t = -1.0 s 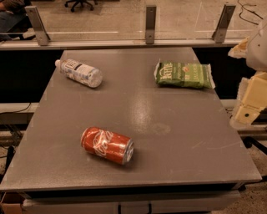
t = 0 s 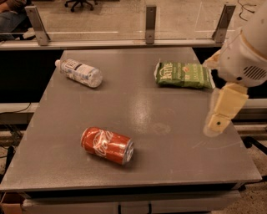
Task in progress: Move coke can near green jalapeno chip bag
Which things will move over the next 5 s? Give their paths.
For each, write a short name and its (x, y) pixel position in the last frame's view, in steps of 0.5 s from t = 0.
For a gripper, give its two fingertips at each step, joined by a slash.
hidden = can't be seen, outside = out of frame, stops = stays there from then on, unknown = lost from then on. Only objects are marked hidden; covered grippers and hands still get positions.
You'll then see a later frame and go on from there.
red coke can: (108, 145) (108, 145) (108, 145) (108, 145) (108, 145) (110, 142) (116, 133) (132, 118) (149, 110) (167, 103) (186, 96)
robot gripper: (211, 133)/(204, 65) (173, 154)/(171, 86) (143, 171)/(148, 104) (124, 176)/(135, 115) (108, 176)/(124, 122) (113, 164)/(124, 131) (121, 151)/(130, 125) (137, 136)/(145, 110) (155, 127)/(161, 102) (173, 118)/(178, 93) (191, 110)/(195, 85)

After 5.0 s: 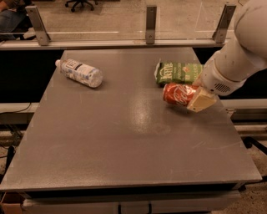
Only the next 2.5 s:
red coke can: (186, 96) (190, 92) (190, 91) (191, 93) (191, 94) (192, 95)
robot gripper: (191, 110)/(195, 85) (194, 105)/(198, 81) (194, 104)/(199, 81) (199, 105)/(205, 78) (214, 104)/(222, 67) (229, 104)/(239, 56)

